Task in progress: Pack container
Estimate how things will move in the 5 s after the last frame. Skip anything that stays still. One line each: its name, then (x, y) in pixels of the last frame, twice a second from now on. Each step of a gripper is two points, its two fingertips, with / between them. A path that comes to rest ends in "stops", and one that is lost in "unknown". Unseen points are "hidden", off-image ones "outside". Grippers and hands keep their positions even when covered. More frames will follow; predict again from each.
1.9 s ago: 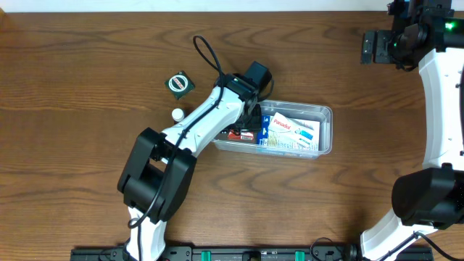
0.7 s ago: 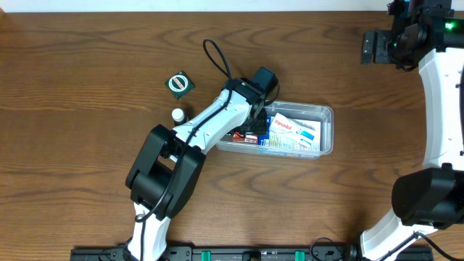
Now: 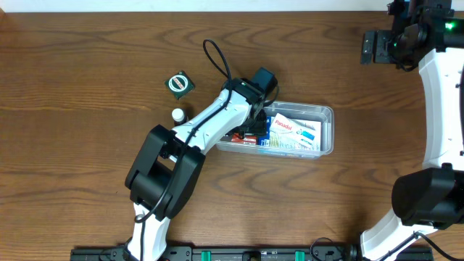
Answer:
robot's left gripper: (242, 126)/(266, 127) (237, 99)/(267, 103) (166, 36)/(204, 47) (164, 59)/(191, 78) (170, 65)/(194, 85) (168, 60)/(192, 79) (167, 71)/(192, 87) (168, 67)/(192, 81) (172, 72)/(187, 80) (159, 57)/(180, 59) (208, 93)/(230, 98)

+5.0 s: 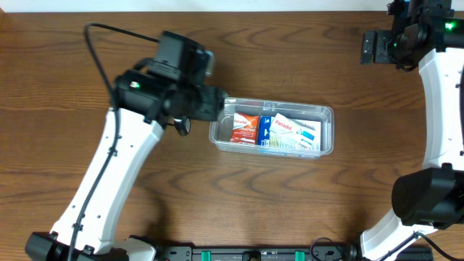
robot's left gripper: (208, 93)/(230, 98) (239, 102)/(260, 106) (247, 116)/(267, 118) (246, 120)/(266, 121) (241, 126)/(261, 128) (246, 121)/(265, 122) (243, 120)/(267, 122) (245, 120)/(271, 124) (219, 90)/(259, 98) (153, 84)/(190, 85) (169, 107)/(202, 106)

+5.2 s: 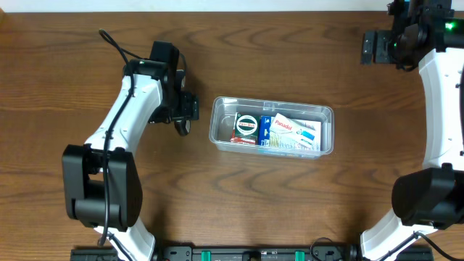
small dark bottle with white cap: (181, 122) (185, 122) (183, 117) (202, 100) hidden hidden hidden hidden hidden hidden hidden
robot's left gripper: (173, 109)/(201, 108) (184, 108)/(191, 108) (182, 104)/(190, 104) (216, 92)/(226, 94) (235, 108)/(244, 109) (233, 110)/(242, 111) (232, 109)/(241, 109) (232, 110)/(240, 111) (231, 113)/(239, 114) (231, 115)/(239, 116) (231, 118)/(239, 119)

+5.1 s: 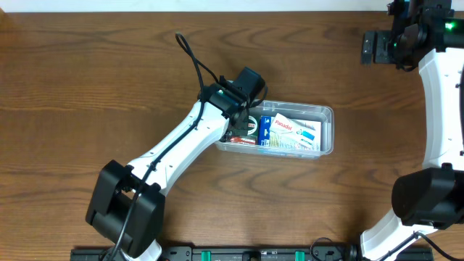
robot's left gripper: (231, 119)/(239, 120) (232, 121)/(240, 122) (228, 123)/(242, 124) (228, 120)/(245, 123) (210, 99)/(234, 103) (115, 88)/(166, 86) (73, 128)/(132, 128) (62, 177)/(117, 168) (85, 163)/(120, 147) (103, 150)/(131, 136) (104, 151)/(134, 137)

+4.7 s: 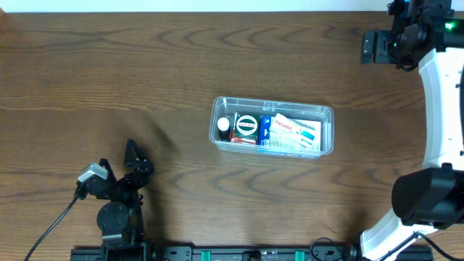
robot's right gripper: (365, 51)/(405, 53) (365, 51)/(405, 53) (365, 51)/(405, 53) (356, 43)/(401, 42) (353, 129)/(401, 124) (346, 130)/(391, 124) (333, 146)/(372, 141) stops

